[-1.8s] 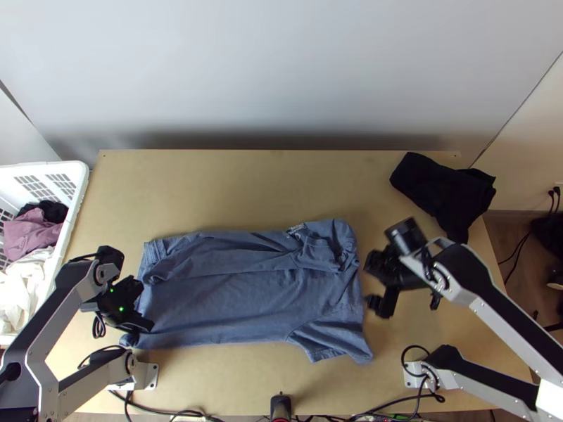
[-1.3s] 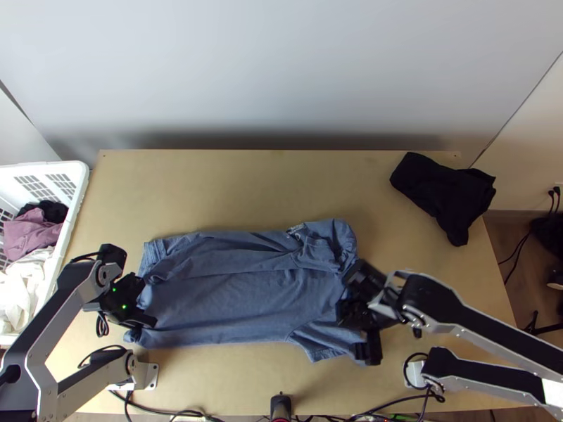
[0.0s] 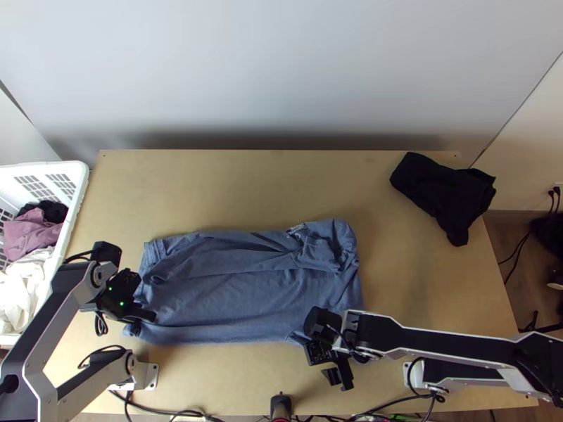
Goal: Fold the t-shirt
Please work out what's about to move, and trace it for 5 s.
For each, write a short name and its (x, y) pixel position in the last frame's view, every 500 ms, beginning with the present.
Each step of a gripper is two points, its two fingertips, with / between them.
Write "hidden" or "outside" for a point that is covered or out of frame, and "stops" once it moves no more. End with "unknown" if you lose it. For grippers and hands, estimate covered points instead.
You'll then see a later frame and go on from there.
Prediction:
blue t-shirt: (257, 289) (257, 289) (255, 282) (254, 274) (255, 264) (254, 257) stops
robot's left gripper: (137, 323)/(137, 323) (138, 321)/(138, 321) (133, 316)/(133, 316) (129, 300)/(129, 300) (125, 273)/(125, 273) (129, 250)/(129, 250) (133, 241)/(133, 241) (137, 237)/(137, 237) (134, 241)/(155, 246) (135, 237)/(163, 245) (159, 254)/(184, 266)
robot's right gripper: (320, 373)/(310, 341) (314, 351)/(313, 346) (321, 332)/(321, 331) (323, 308)/(323, 308) (323, 274)/(323, 274) (322, 244)/(322, 244) (321, 231)/(321, 231) (324, 228)/(324, 227) (318, 237)/(326, 214) (325, 232)/(337, 202) (325, 259)/(335, 227)

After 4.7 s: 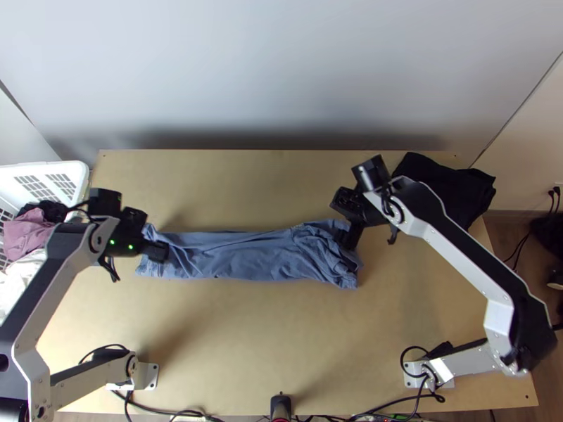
blue t-shirt: (252, 254) (252, 254) (252, 254) (255, 254) (259, 254) (262, 254) (263, 254) stops
robot's left gripper: (144, 245)/(171, 254) (163, 260)/(188, 271) (151, 265)/(175, 274) (135, 264)/(160, 271) (123, 261)/(149, 268) (130, 255)/(157, 262) (145, 255)/(171, 261) (146, 256)/(171, 262) (152, 262)/(170, 265) (163, 264)/(164, 264) (166, 248)/(167, 248)
robot's right gripper: (331, 236)/(344, 205) (314, 271)/(322, 238) (309, 274)/(316, 244) (330, 268)/(339, 242) (345, 257)/(357, 231) (343, 246)/(357, 218) (334, 251)/(347, 222) (334, 254)/(347, 224) (333, 253)/(346, 224) (326, 258)/(337, 227) (308, 274)/(315, 243)

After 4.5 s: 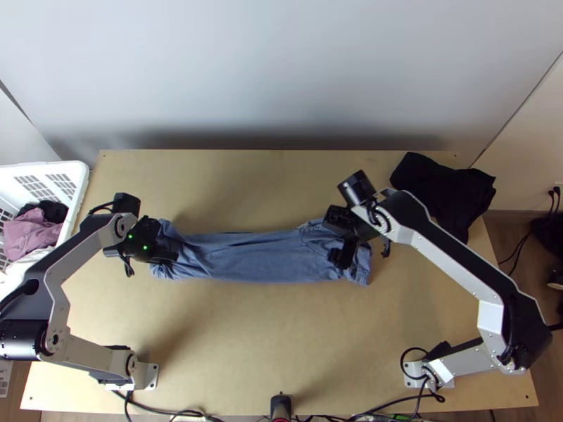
blue t-shirt: (264, 253) (266, 251) (268, 249) (275, 246) (283, 242) (292, 243) (300, 244) (307, 244) (312, 247) (315, 250) (316, 251)
robot's left gripper: (163, 264)/(164, 264) (166, 248)/(167, 248) (177, 233)/(178, 233) (184, 216)/(185, 217) (212, 211)/(212, 211) (245, 209)/(246, 210) (267, 216)/(268, 216) (293, 225)/(293, 225) (318, 234)/(318, 235) (333, 241)/(333, 242) (335, 237)/(349, 257)
robot's right gripper: (326, 258)/(337, 227) (308, 274)/(315, 243) (302, 271)/(309, 243) (302, 275)/(309, 248) (304, 277)/(311, 251) (306, 272)/(313, 246) (327, 246)/(339, 220) (364, 229)/(383, 203) (376, 233)/(397, 208) (378, 233)/(400, 208) (381, 235)/(402, 211)

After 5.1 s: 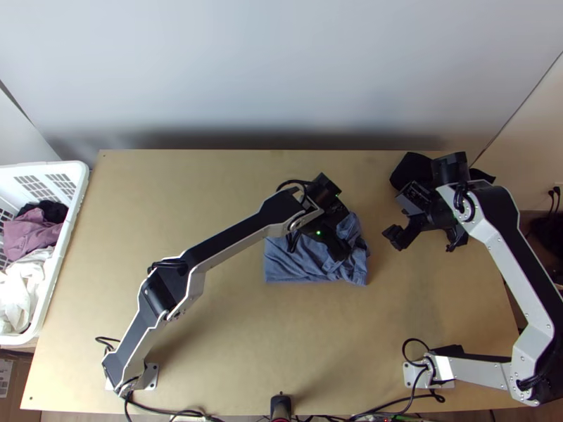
blue t-shirt: (316, 251) (316, 252) (317, 252) (317, 252) (317, 252) (318, 252) (318, 252) (318, 252) (318, 252) (332, 252) (358, 248)
robot's left gripper: (334, 235)/(350, 256) (303, 192)/(323, 214) (220, 172)/(245, 187) (188, 179)/(215, 191) (184, 180)/(211, 191) (208, 215)/(232, 230) (243, 245)/(265, 259) (256, 250)/(279, 262) (261, 248)/(284, 259) (278, 250)/(300, 261) (303, 253)/(324, 267)
robot's right gripper: (380, 235)/(401, 211) (364, 236)/(383, 210) (306, 252)/(315, 221) (309, 268)/(316, 239) (341, 270)/(353, 243) (335, 262)/(347, 233) (327, 260)/(339, 231) (333, 257)/(344, 228) (327, 258)/(338, 230) (346, 261)/(358, 235) (371, 255)/(385, 230)

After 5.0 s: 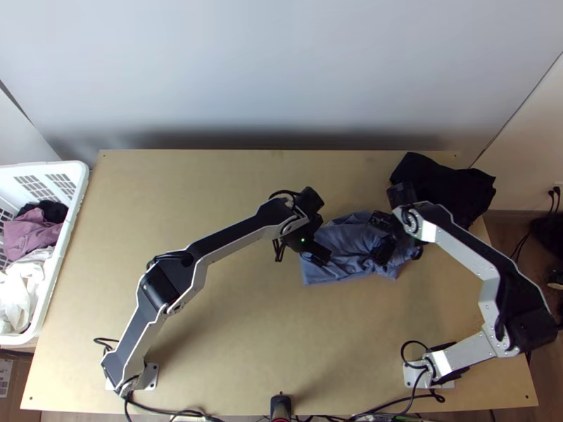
blue t-shirt: (358, 248) (358, 248) (357, 248) (357, 248) (357, 248) (357, 248) (357, 248) (359, 245) (363, 240) (367, 236) (382, 217)
robot's left gripper: (303, 253)/(324, 267) (278, 226)/(301, 236) (250, 217)/(273, 225) (234, 220)/(258, 226) (229, 220)/(253, 226) stops
robot's right gripper: (371, 255)/(385, 230) (348, 244)/(362, 215) (314, 270)/(320, 237) (305, 275)/(308, 243) (299, 292)/(299, 259) (308, 295)/(310, 262) (314, 297)/(316, 265) (321, 290)/(325, 259) (331, 266)/(336, 244) (340, 240)/(341, 237) (364, 202)/(366, 199)

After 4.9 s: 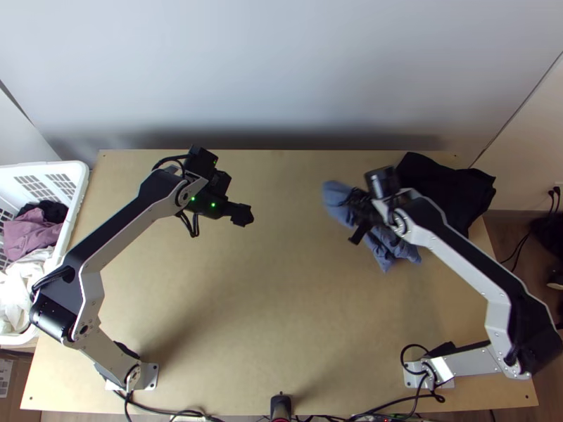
blue t-shirt: (375, 224) (410, 191) (489, 171) (513, 175) (513, 177) (478, 176) (443, 174) (436, 178) (429, 181) (424, 183) (423, 184)
robot's left gripper: (229, 216)/(253, 223) (227, 217)/(252, 225) (218, 226)/(242, 233) (210, 231)/(234, 239) (204, 233)/(229, 241) (196, 239)/(221, 246) (188, 246)/(213, 252) (188, 247)/(213, 253) (187, 250)/(213, 256) (183, 253)/(209, 259) (175, 242)/(202, 250)
robot's right gripper: (355, 209)/(357, 207) (416, 171)/(419, 168) (508, 150)/(513, 149) (553, 152)/(558, 151) (521, 158)/(525, 157) (471, 155)/(475, 154) (416, 160)/(419, 158) (393, 184)/(417, 169) (401, 166)/(429, 151) (397, 187)/(420, 173) (407, 167)/(440, 149)

